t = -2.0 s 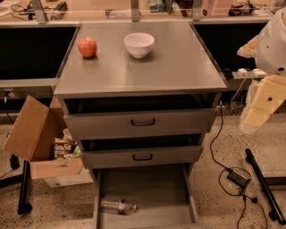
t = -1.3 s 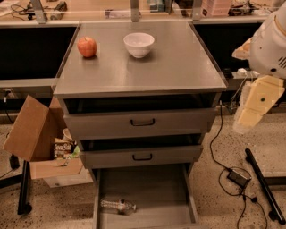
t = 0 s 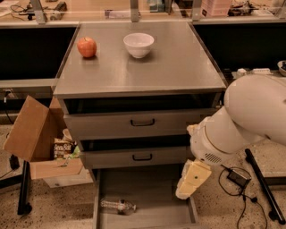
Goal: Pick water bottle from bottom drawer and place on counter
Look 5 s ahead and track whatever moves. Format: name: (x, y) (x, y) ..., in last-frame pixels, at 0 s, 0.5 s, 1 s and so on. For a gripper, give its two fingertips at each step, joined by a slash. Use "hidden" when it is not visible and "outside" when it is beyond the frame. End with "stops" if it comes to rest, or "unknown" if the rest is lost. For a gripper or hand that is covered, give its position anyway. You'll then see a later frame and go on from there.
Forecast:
robot gripper: (180, 196)/(188, 128) (178, 197)/(185, 130) (172, 206)/(177, 144) (165, 216)/(167, 161) (160, 222)/(162, 173) (157, 225)/(160, 178) (153, 223)/(157, 178) (144, 220)/(147, 179) (135, 219)/(138, 180) (131, 219)/(135, 181) (122, 218)/(127, 182)

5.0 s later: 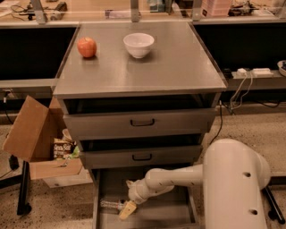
clear plastic water bottle: (118, 206) (118, 206) (118, 206) (118, 206) (118, 206) (118, 206) (118, 206) (118, 206) (118, 205) (121, 199) (120, 196)
robot gripper: (122, 218)/(127, 182) (116, 218)/(122, 182) (113, 219)/(120, 183) (113, 221)/(120, 186) (114, 223)/(120, 187) (118, 224)/(123, 189) (118, 222)/(122, 193) (118, 215)/(121, 197) (118, 212)/(120, 198) (122, 207)/(123, 193) (121, 204)/(123, 190)

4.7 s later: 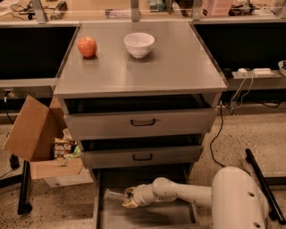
clear plastic water bottle: (122, 197) (119, 196) (116, 195) (115, 197) (110, 200) (107, 210) (103, 207) (98, 199) (93, 191) (88, 169) (82, 149)
robot gripper: (123, 205)/(125, 191) (120, 204)/(122, 189) (117, 202)/(118, 188) (116, 204)/(117, 189) (112, 208)/(111, 192) (110, 218)/(108, 200) (106, 216)/(103, 197) (101, 209)/(98, 188) (98, 201)/(94, 179) (94, 180)/(91, 157) (88, 162)/(86, 136)

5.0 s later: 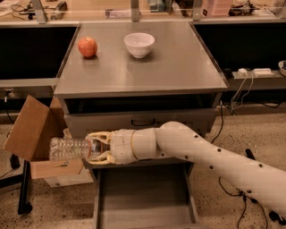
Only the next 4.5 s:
clear plastic water bottle: (82, 149) (83, 142) (88, 111) (95, 81) (103, 73) (111, 64) (116, 59) (118, 56) (115, 55) (115, 59)
robot gripper: (88, 162)/(86, 136) (89, 156)/(88, 130) (92, 127)/(94, 100) (98, 98)/(102, 71) (106, 88)/(111, 64) (113, 78)/(119, 58) (118, 71)/(124, 53) (120, 66)/(126, 51) (118, 65)/(124, 49) (120, 71)/(131, 40)

